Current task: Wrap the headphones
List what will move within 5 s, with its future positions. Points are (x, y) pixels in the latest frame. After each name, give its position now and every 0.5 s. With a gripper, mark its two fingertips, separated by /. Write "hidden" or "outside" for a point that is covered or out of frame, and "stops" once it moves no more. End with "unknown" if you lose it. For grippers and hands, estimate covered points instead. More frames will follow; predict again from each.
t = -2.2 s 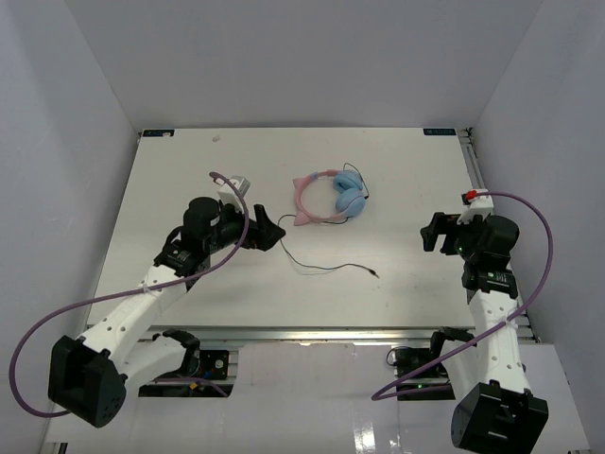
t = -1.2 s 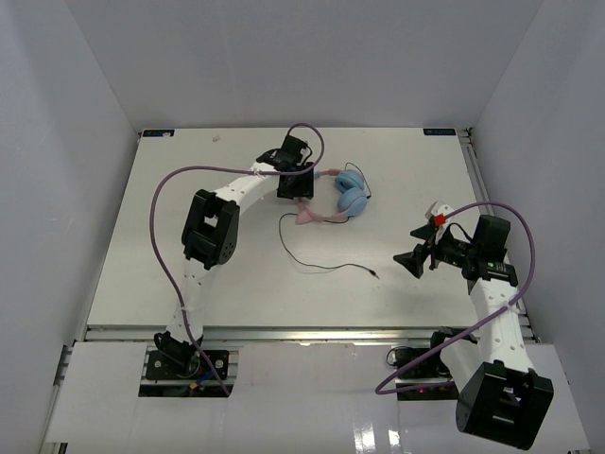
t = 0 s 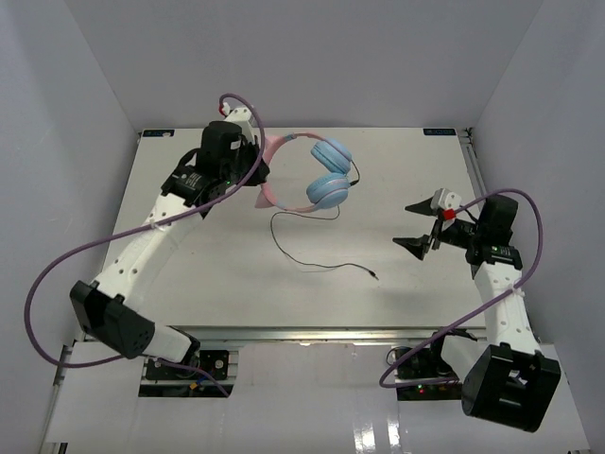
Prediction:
pink and blue cat-ear headphones: (308, 172) (316, 182) (316, 194) (315, 229) (332, 246) (334, 258) (329, 265) (325, 246) (328, 236) (331, 224) (334, 217)
robot's left gripper: (267, 170)/(268, 170) (280, 180)/(280, 180) (279, 192)/(280, 192) (282, 225)/(283, 225) (311, 231)/(312, 232) (307, 239)/(308, 240) (305, 240)/(305, 241) (296, 221)/(297, 221) (297, 208)/(298, 209) (297, 203)/(298, 204) (293, 197)/(294, 197)
robot's right gripper: (392, 238)/(404, 208) (357, 205)/(368, 180) (348, 179)/(348, 178) (352, 142)/(353, 141) (330, 196)/(331, 194) (337, 197)/(340, 189) (330, 212)/(335, 185) (351, 218)/(354, 189) (323, 222)/(325, 202) (315, 211)/(315, 210) (335, 197)/(335, 196)

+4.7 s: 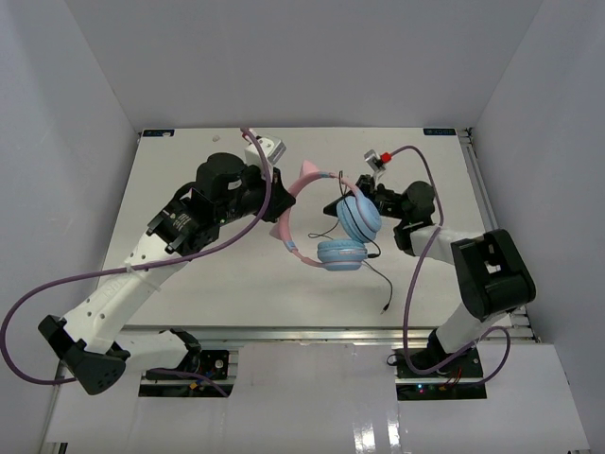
pink and blue cat-ear headphones: (331, 219) (335, 217) (340, 210) (346, 217) (359, 216) (361, 225) (358, 237) (354, 224) (352, 209) (356, 165) (343, 127)
robot's left gripper: (293, 198)/(294, 199) (298, 197)/(299, 198) (303, 193)/(304, 193) (310, 204)/(311, 204) (329, 202)/(329, 202) (332, 210)/(333, 210) (331, 223)/(332, 223) (321, 203)/(322, 203) (316, 195)/(317, 195) (320, 158)/(321, 158) (305, 134)/(306, 134)
robot's right gripper: (324, 208)/(324, 208) (328, 203)/(328, 202) (329, 208)/(329, 207) (334, 196)/(334, 195) (338, 199)/(338, 199) (350, 190)/(350, 189) (351, 176)/(352, 176) (349, 191)/(350, 191) (343, 200)/(344, 199) (326, 222)/(327, 218) (322, 236)/(321, 229)

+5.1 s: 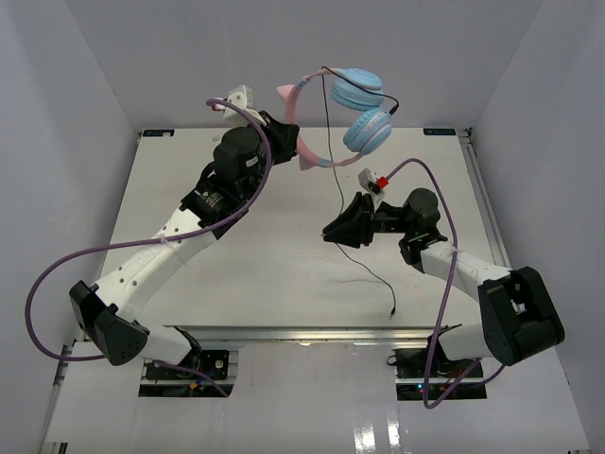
pink and blue cat-ear headphones: (339, 117) (321, 112) (318, 109) (317, 110) (316, 111) (306, 113) (295, 121) (306, 152) (321, 207) (324, 238) (323, 241)
robot's left gripper: (294, 126)/(295, 126) (273, 121)/(274, 121) (270, 118)/(271, 117) (265, 116)/(266, 115) (267, 119)/(268, 119) (257, 121)/(258, 121) (246, 130)/(247, 129) (263, 152)/(264, 152) (287, 201)/(288, 201) (293, 220)/(294, 220) (287, 224)/(288, 224)
robot's right gripper: (322, 237)/(322, 230) (321, 238)/(321, 238) (322, 220)/(336, 195) (296, 189)/(307, 167) (267, 178)/(270, 163) (287, 207)/(287, 207) (317, 215)/(317, 215) (322, 202)/(322, 202) (348, 181)/(349, 177) (355, 170)/(357, 168) (352, 196)/(364, 171)

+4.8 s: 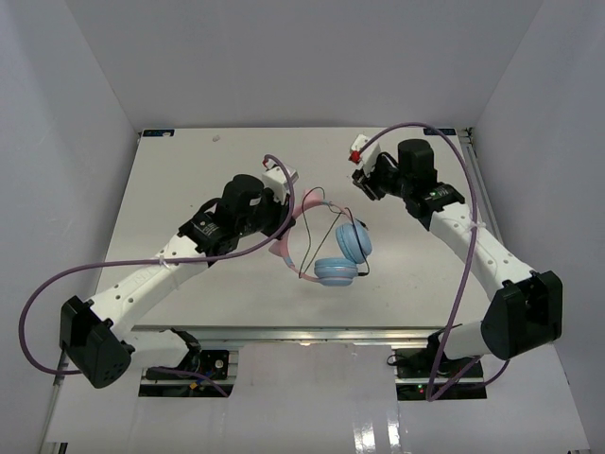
pink and blue cat-ear headphones: (324, 241) (322, 240) (322, 239) (320, 243) (325, 228) (349, 168) (343, 137) (333, 150) (326, 179) (327, 222) (332, 244)
robot's left gripper: (293, 220)/(294, 220) (288, 217)/(288, 217) (290, 218)/(290, 218) (287, 220)/(288, 221) (287, 216)/(288, 216) (303, 163)/(304, 163) (305, 131)/(306, 131) (274, 145)/(275, 145) (281, 171)/(282, 171) (286, 227)/(287, 227) (297, 235)/(298, 235)
robot's right gripper: (353, 182)/(359, 172) (331, 228)/(337, 205) (307, 188)/(307, 184) (348, 160)/(348, 160) (350, 174)/(350, 174) (322, 211)/(322, 210) (310, 230)/(310, 229) (322, 216)/(323, 215) (324, 251)/(324, 250) (336, 245)/(336, 244) (339, 232)/(339, 231)

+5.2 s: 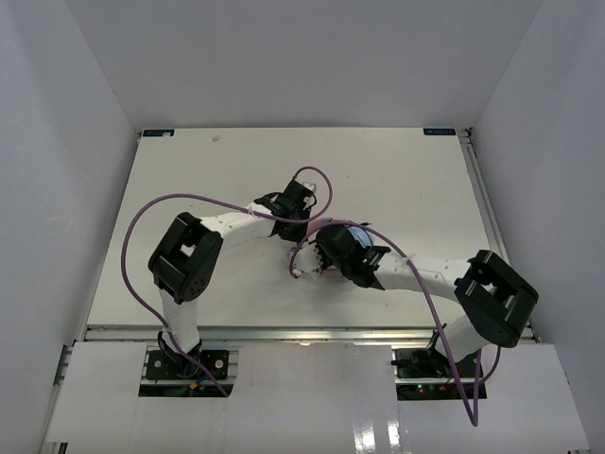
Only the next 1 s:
robot's left gripper: (301, 240)/(302, 240) (300, 244)/(302, 244) (282, 227)/(308, 233)
robot's right gripper: (334, 231)/(334, 228) (338, 237)/(334, 218) (350, 218)/(355, 191)

